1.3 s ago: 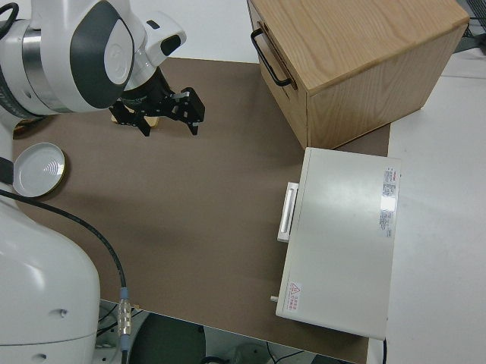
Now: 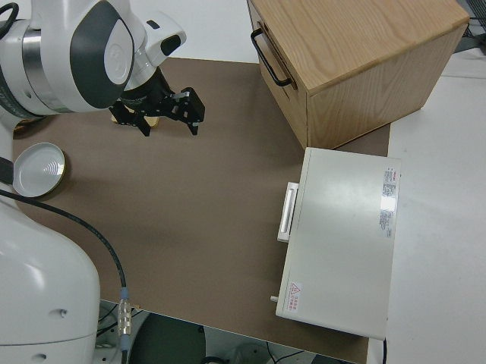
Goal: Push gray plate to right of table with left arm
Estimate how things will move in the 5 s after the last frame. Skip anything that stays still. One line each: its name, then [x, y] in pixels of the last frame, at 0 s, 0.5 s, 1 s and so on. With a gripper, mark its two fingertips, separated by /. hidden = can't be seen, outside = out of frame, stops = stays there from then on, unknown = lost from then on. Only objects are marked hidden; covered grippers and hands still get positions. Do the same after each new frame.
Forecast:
gray plate: [39, 170] [39, 170] [38, 169] [38, 168] [39, 167] [44, 166] [81, 170] [114, 174] [134, 178] [153, 181] [154, 181]
left gripper: outside outside outside outside [19, 167]/[17, 170] [24, 167]/[22, 170] [59, 175]/[57, 177] [91, 181]/[88, 183] [111, 186]/[108, 188] [129, 191]/[126, 192] [121, 182]/[107, 185]

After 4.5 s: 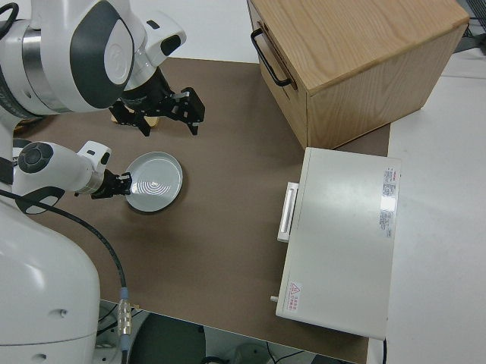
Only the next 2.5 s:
left gripper: [130, 191]/[127, 193] [121, 183]/[109, 185] [113, 175]/[91, 178] [105, 167]/[74, 171] outside outside

